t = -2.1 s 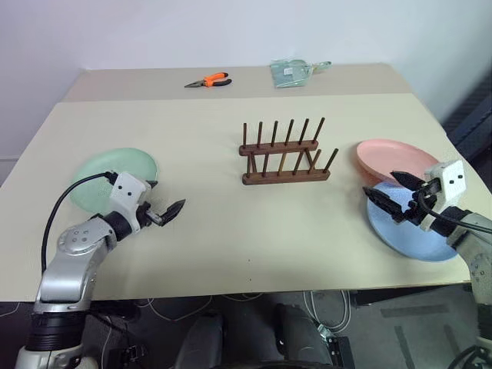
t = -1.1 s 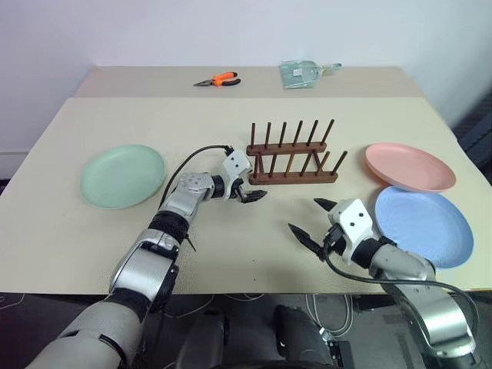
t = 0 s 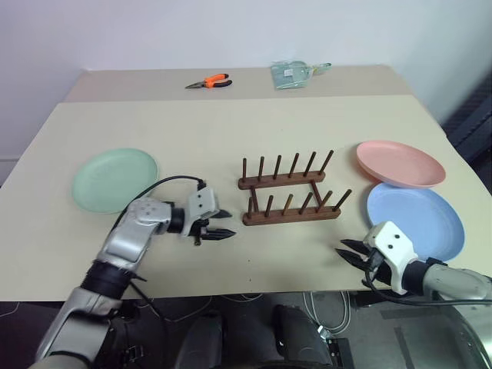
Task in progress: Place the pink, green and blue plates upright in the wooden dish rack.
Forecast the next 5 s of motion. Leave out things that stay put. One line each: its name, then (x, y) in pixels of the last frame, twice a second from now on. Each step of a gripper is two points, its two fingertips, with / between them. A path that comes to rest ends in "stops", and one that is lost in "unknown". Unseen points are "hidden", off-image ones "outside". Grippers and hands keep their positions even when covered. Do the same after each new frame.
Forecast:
wooden dish rack: (291, 193) (293, 181) (288, 162) (288, 162) (288, 162) (293, 161) (293, 161) (293, 161) (293, 161) (291, 161) (288, 161)
pink plate: (401, 164) (405, 166) (401, 165) (396, 142) (384, 84) (340, 97) (343, 115) (342, 138) (344, 139) (340, 139) (337, 138)
green plate: (115, 181) (120, 179) (118, 180) (118, 180) (118, 180) (122, 177) (122, 177) (122, 177) (123, 176) (171, 137) (227, 105)
left gripper: (232, 215)/(236, 233) (256, 217)/(260, 224) (254, 195)/(259, 200) (262, 199)/(266, 207) (257, 200)/(261, 207) (252, 200)/(257, 208) (247, 197)/(254, 206) (204, 173)/(221, 191) (92, 168)/(102, 182) (140, 140)/(144, 147) (163, 98)/(175, 99)
right gripper: (334, 248)/(340, 241) (327, 214)/(331, 211) (349, 189)/(359, 177) (378, 166)/(395, 145) (366, 117)/(378, 109) (332, 117)/(344, 112) (343, 123)/(358, 117) (343, 123)/(365, 105) (249, 194)/(261, 151) (247, 194)/(262, 155) (253, 169)/(260, 142)

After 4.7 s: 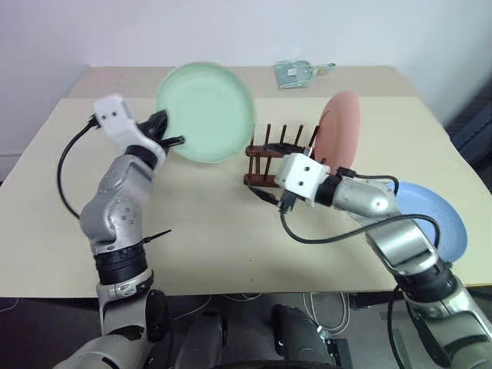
green plate: (205, 112) (241, 100) (291, 93) (313, 94) (302, 110) (301, 131) (301, 135) (301, 135) (299, 134) stops
blue plate: (418, 223) (417, 222) (416, 221) (415, 221) (415, 221) (419, 223) (421, 223) (436, 151) (342, 73) (266, 79) (260, 116)
left gripper: (165, 110)/(168, 118) (161, 91)/(180, 86) (176, 121)/(199, 124) (206, 168)/(225, 180) (220, 183)/(238, 198) (230, 183)/(247, 200) (240, 185)/(255, 203) (239, 184)/(254, 202) (211, 176)/(228, 192) (194, 176)/(212, 191) (197, 182)/(214, 197)
right gripper: (248, 186)/(262, 145) (257, 157)/(259, 139) (284, 130)/(290, 125) (300, 120)/(312, 118) (289, 125)/(308, 121) (339, 108)/(380, 81) (364, 187)/(391, 170) (393, 160)/(408, 156) (329, 52)/(341, 53) (266, 40)/(278, 42) (263, 50)/(283, 49)

